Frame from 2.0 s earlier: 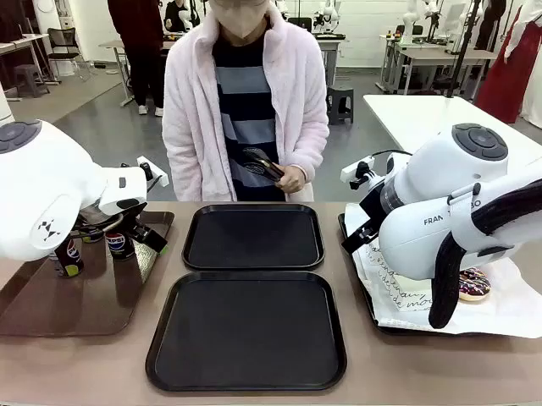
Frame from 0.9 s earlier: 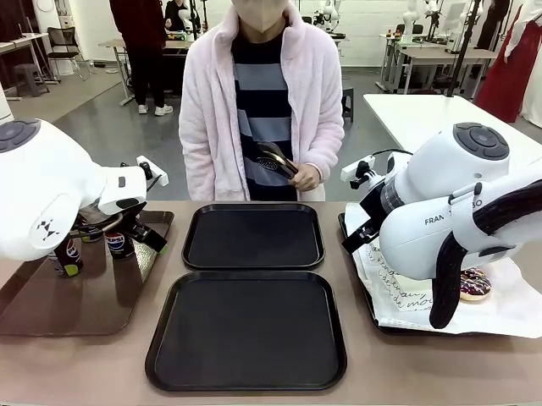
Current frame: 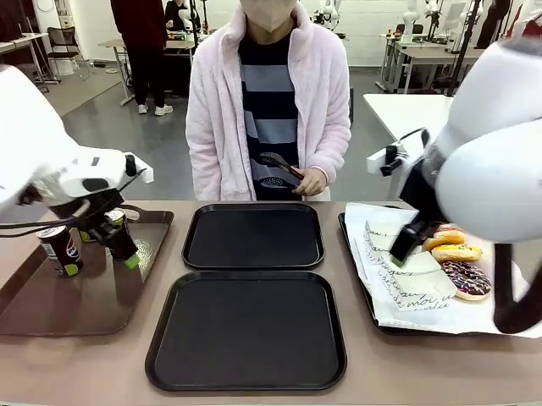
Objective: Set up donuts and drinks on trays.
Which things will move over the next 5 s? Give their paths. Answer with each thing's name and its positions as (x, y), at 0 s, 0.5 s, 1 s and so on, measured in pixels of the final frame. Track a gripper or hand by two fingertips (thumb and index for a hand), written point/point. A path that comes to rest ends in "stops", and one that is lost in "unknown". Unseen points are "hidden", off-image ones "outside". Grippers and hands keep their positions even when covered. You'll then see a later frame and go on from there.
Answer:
chocolate-glazed donut: (432, 228) (432, 228) (432, 228) (432, 228) (432, 228) (432, 228) (432, 228) (428, 220) (419, 200) (409, 179) (366, 169)
white paper box with script: (390, 233) (390, 233) (390, 233) (390, 233) (390, 233) (390, 233) (390, 233) (390, 233) (390, 233) (389, 233) (348, 222)
metal tongs: (286, 174) (286, 174) (286, 174) (285, 174) (283, 176) (294, 177) (364, 179) (437, 179) (420, 176) (402, 174) (367, 171)
hand on the left: outside outside outside outside outside outside outside outside outside (372, 222)/(366, 229) (331, 210)/(328, 218)
hand on the right: (294, 169)/(293, 191) (294, 169)/(293, 192) (294, 169)/(292, 192) (292, 168)/(289, 192) (290, 171)/(288, 191) (301, 174)/(299, 192) (365, 174)/(370, 188) (428, 173)/(444, 180) (411, 173)/(424, 179) (393, 173)/(404, 177) (366, 171)/(373, 177)
robot's left gripper: (135, 264)/(110, 243) (122, 264)/(98, 242) (117, 242)/(98, 238) (30, 208)/(44, 230) outside outside outside outside outside outside (32, 210)/outside
robot's right gripper: (427, 236)/(397, 262) (457, 235)/(427, 266) (468, 242)/(447, 243) outside outside outside stops

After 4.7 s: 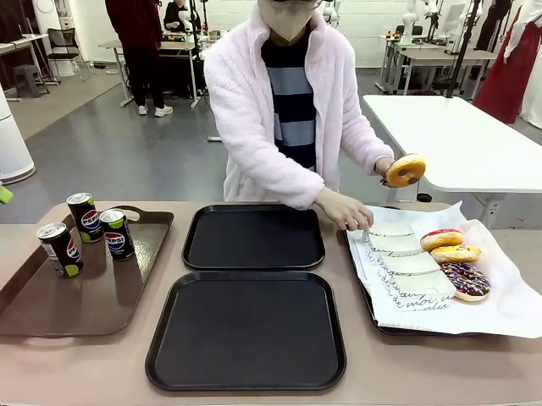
Pepsi can: (60, 250) (60, 250) (60, 250) (60, 250) (60, 250) (60, 250) (60, 250) (60, 250) (38, 238) (15, 227) (25, 223)
chocolate-glazed donut: (406, 171) (340, 167) (274, 163) (262, 182) (272, 203) (290, 238) stops
red-glazed donut: (442, 239) (442, 239) (442, 239) (442, 239) (442, 239) (442, 239) (442, 239) (442, 239) (442, 239) (442, 239) (438, 227)
white paper box with script: (389, 233) (321, 214) (253, 195) (260, 202) (271, 214) (289, 245) stops
metal tongs: (395, 173) (348, 170) (302, 167) (305, 168) (330, 170) (339, 171) (319, 174) (302, 175) (369, 180) (436, 185) (444, 189)
hand on the left: (372, 222)/(366, 229) (304, 202)/(302, 211) (236, 181)/(239, 193) (241, 187)/(244, 200) (252, 201)/(255, 214) (269, 233)/(273, 248) (214, 182)/(213, 189) (207, 179)/(208, 187) (218, 178)/(219, 185) (229, 176)/(229, 184) (252, 174)/(251, 183)
hand on the right: (386, 173)/(396, 177) (352, 170)/(357, 176) (318, 167)/(318, 176) (313, 169)/(315, 180) (323, 172)/(327, 187) (327, 170)/(331, 183) (310, 171)/(311, 188) (296, 174)/(297, 189) (359, 178)/(368, 189) (421, 181)/(439, 188) (433, 184)/(451, 189)
robot's left gripper: (4, 199)/outside (49, 216)/(6, 218) (60, 222)/(18, 223) (59, 222)/(17, 223) (69, 232)/(28, 231) (76, 244)/(35, 243) (68, 249)/(51, 249) (62, 248)/(59, 248) (55, 232)/(28, 231) (18, 211)/outside (22, 217)/outside

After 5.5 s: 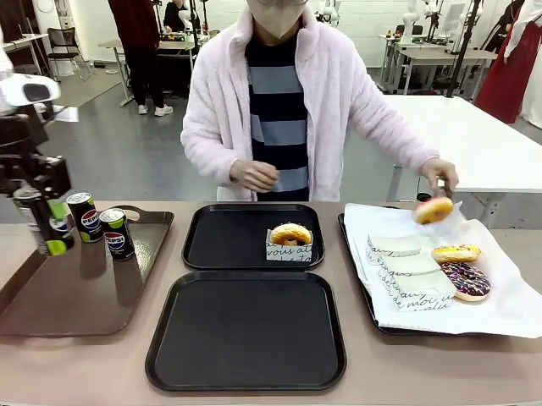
Pepsi can: (43, 221) (115, 234) (117, 234) (159, 223) (193, 213) (176, 225) (118, 244) (100, 248) (112, 246) (157, 233) (173, 232)
red-glazed donut: (433, 211) (399, 174) (385, 171) (334, 161) (276, 170) (258, 190) (274, 231) (288, 339) stops
white paper box with script: (394, 249) (394, 249) (377, 237) (281, 191) (245, 194) (261, 201) (279, 245) (291, 348) stops
metal tongs: (437, 193) (393, 167) (380, 167) (346, 163) (304, 167) (301, 167) (329, 162) (338, 169) (315, 170) (294, 172) (309, 171)
hand on the left: (278, 173)/(276, 182) (374, 232)/(361, 234) (362, 215)/(362, 235) (263, 178)/(265, 190) (226, 179)/(230, 190) (239, 187)/(242, 199) (254, 225)/(257, 244) (263, 302)/(259, 325) (232, 211)/(232, 219) (232, 173)/(231, 180) (266, 177)/(264, 185)
hand on the right: (433, 186)/(449, 190) (385, 166)/(403, 172) (371, 164)/(384, 172) (350, 163)/(355, 176) (318, 161)/(319, 175) (313, 165)/(313, 177) (328, 164)/(332, 178) (328, 165)/(337, 177) (312, 166)/(317, 182) (292, 169)/(296, 187) (305, 170)/(309, 185)
robot's left gripper: (59, 216)/(31, 215) (130, 231)/(104, 226) (131, 231)/(106, 226) (177, 220)/(154, 216) (205, 209)/(184, 204) (209, 219)/(187, 214) (120, 244)/(98, 237) (113, 246)/(91, 240) (116, 249)/(94, 241) (173, 228)/(154, 220) (208, 219)/(190, 213)

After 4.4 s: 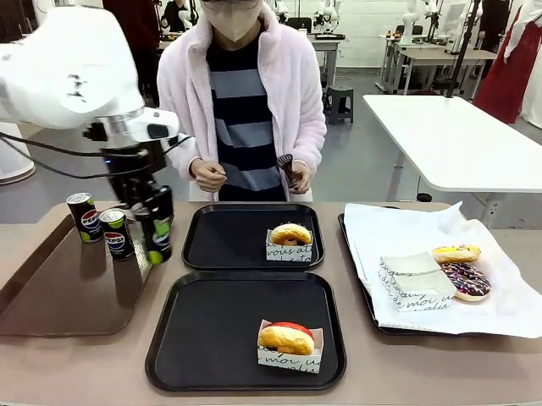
Pepsi can: (153, 233) (170, 233) (186, 232) (202, 231) stops
yellow-glazed donut: (456, 254) (456, 254) (456, 254) (456, 254) (456, 254) (456, 254) (456, 254) (456, 254) (443, 240) (420, 216) (330, 181)
white paper box with script: (409, 271) (409, 271) (409, 271) (409, 271) (409, 271) (357, 205) (251, 184) (252, 183) (256, 182) (259, 180) (261, 181)
metal tongs: (290, 172) (306, 171) (322, 171) (337, 170) (360, 168) (348, 170) (373, 178) (448, 201) (463, 207) (439, 197) (355, 170)
hand on the left: (225, 173)/(224, 179) (259, 177)/(257, 184) (293, 180)/(290, 189) (327, 184)/(323, 195) (389, 256)/(376, 258) (341, 188)/(344, 206) (238, 167)/(236, 181) (238, 167)/(237, 181) (241, 167)/(241, 180) (244, 167)/(246, 179) (246, 168)/(248, 179)
hand on the right: (290, 169)/(293, 188) (303, 169)/(306, 186) (316, 170)/(320, 184) (329, 170)/(333, 182) (344, 167)/(354, 178) (337, 167)/(344, 180) (361, 171)/(371, 185) (443, 188)/(467, 198) (462, 190)/(485, 200) (442, 182)/(460, 190) (365, 162)/(373, 172)
robot's left gripper: (159, 234)/(141, 225) (204, 217)/(186, 211) (216, 230)/(190, 220) (218, 229)/(189, 218) (208, 223)/(178, 211) (137, 232)/(110, 218) (110, 241)/(82, 227) (115, 238)/(88, 224) (117, 205)/(82, 198) (139, 210)/(103, 211) (139, 215)/(103, 216)

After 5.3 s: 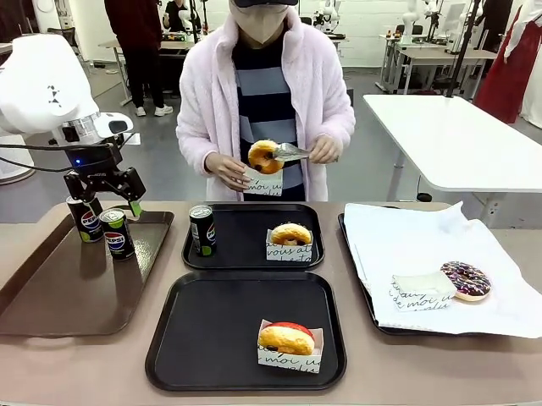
Pepsi can: (117, 234) (117, 234) (117, 234) (117, 234) (117, 234) (116, 235) (114, 235) (107, 229) (80, 214) (78, 213) (113, 221)
yellow-glazed donut: (266, 157) (257, 173) (277, 197) (287, 210) stops
dark donut with colorful sprinkles: (465, 281) (465, 281) (465, 281) (465, 281) (465, 281) (465, 281) (465, 281) (465, 281) (468, 288) (449, 242) (422, 197)
white paper box with script: (263, 181) (257, 180) (277, 204) (286, 217) stops
metal tongs: (296, 152) (287, 151) (324, 161) (319, 159) (304, 158) (321, 169) (374, 195) (423, 223) (442, 239) (426, 215) (401, 186)
hand on the left: (246, 168)/(250, 180) (241, 168)/(244, 178) (260, 192)/(263, 203) (252, 187)/(253, 198) (220, 167)/(221, 176) (220, 167)/(221, 175) (229, 167)/(231, 175) (237, 166)/(238, 175) (236, 160)/(237, 170) (261, 153)/(260, 162) (324, 200)/(321, 214)
hand on the right: (311, 149)/(311, 160) (302, 150)/(307, 163) (315, 159)/(318, 175) (309, 158)/(312, 173) (297, 162)/(300, 177) (312, 169)/(318, 183) (357, 187)/(370, 199) (401, 206)/(419, 214) (420, 220)/(438, 229) (405, 202)/(423, 211) (378, 179)/(392, 188)
robot's left gripper: (137, 215)/(101, 215) (134, 213)/(98, 212) (134, 212)/(98, 211) (132, 211)/(93, 210) (135, 225)/(97, 225) (136, 230)/(100, 231) (130, 233)/(105, 234) (123, 230)/(98, 231) (96, 209)/(65, 208) (95, 214)/(65, 213) (122, 216)/(93, 215)

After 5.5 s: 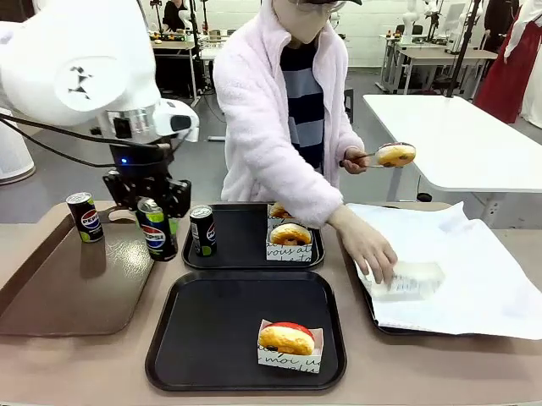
Pepsi can: (156, 229) (191, 246) (210, 250) (213, 253) (158, 268) (137, 268) (173, 274) (190, 282) (192, 288) stops
dark donut with colorful sprinkles: (395, 155) (357, 130) (277, 154) (286, 183) (296, 271) (293, 292) stops
white paper box with script: (409, 281) (317, 183) (278, 175) (286, 192) (296, 282) (290, 300) stops
metal tongs: (376, 158) (357, 142) (319, 152) (331, 140) (350, 140) (350, 140) (330, 153) (316, 156) (314, 155) (324, 158) (334, 160)
hand on the left: (395, 261)/(390, 282) (306, 164)/(303, 182) (261, 172)/(263, 180) (267, 183)/(269, 195) (274, 256)/(274, 281) (275, 243)/(264, 263) (226, 187)/(224, 199) (210, 169)/(210, 177) (217, 173)/(215, 181) (227, 173)/(225, 181) (237, 173)/(234, 180)
hand on the right: (349, 157)/(360, 167) (349, 152)/(356, 163) (340, 151)/(344, 162) (346, 148)/(350, 162) (342, 149)/(348, 164) (341, 149)/(346, 165) (319, 159)/(323, 173) (304, 161)/(309, 175) (303, 161)/(307, 174) (312, 163)/(316, 176) (321, 165)/(325, 178)
robot's left gripper: (170, 230)/(142, 224) (205, 247)/(179, 239) (225, 253)/(200, 246) (229, 256)/(204, 248) (173, 272)/(148, 262) (150, 274)/(125, 262) (196, 271)/(172, 263) (206, 286)/(181, 279) (208, 291)/(182, 284) (216, 284)/(176, 274) (206, 266)/(163, 254)

